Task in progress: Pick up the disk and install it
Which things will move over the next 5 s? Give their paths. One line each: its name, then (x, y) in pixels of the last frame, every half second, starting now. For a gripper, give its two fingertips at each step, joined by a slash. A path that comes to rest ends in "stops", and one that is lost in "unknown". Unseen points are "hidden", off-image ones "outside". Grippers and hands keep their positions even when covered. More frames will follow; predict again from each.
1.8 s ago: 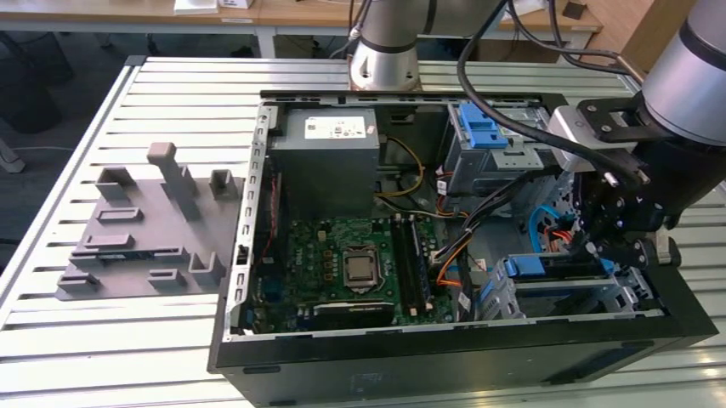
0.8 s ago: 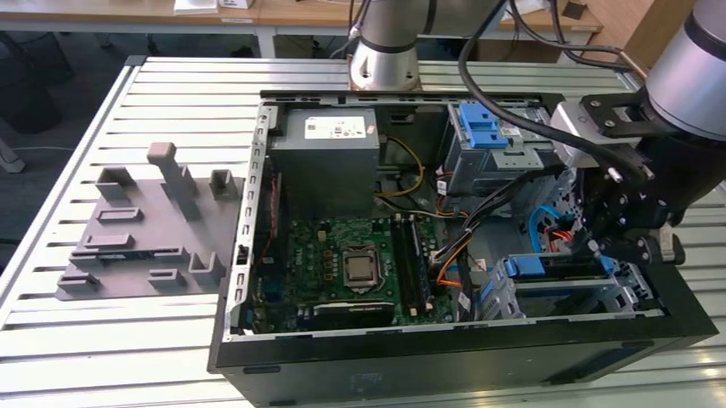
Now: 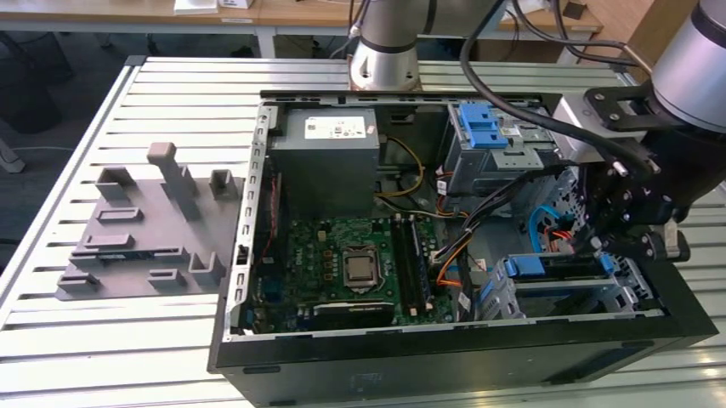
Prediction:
gripper: (585, 247)/(586, 247) (586, 246)/(587, 246) (586, 245)/(587, 246) (583, 244)/(583, 244) (580, 242)/(580, 242) (581, 239)/(581, 239) (583, 234)/(583, 235) (579, 234)/(579, 235) (575, 231)/(576, 232) (573, 226)/(574, 227) (571, 222)/(572, 223)

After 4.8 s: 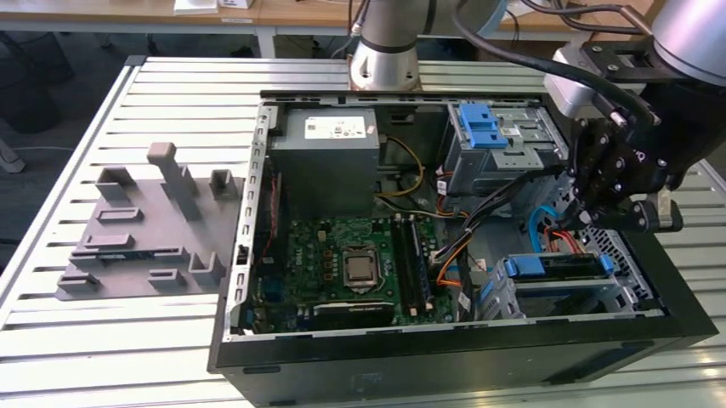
gripper: (572, 224)/(572, 224) (571, 220)/(571, 221) (569, 215)/(572, 221) (566, 209)/(571, 219) (562, 205)/(568, 218) (559, 208)/(565, 221) (559, 214)/(565, 226) (558, 217)/(564, 229) (558, 220)/(561, 226) (557, 220)/(559, 225) (558, 226)/(561, 231)

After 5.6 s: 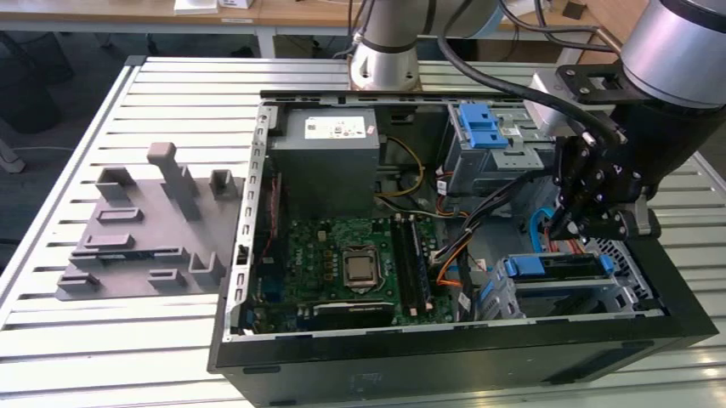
gripper: (560, 230)/(562, 235) (559, 233)/(562, 239) (560, 235)/(563, 241) (561, 241)/(564, 247) (562, 246)/(565, 252) (562, 249)/(565, 255) stops

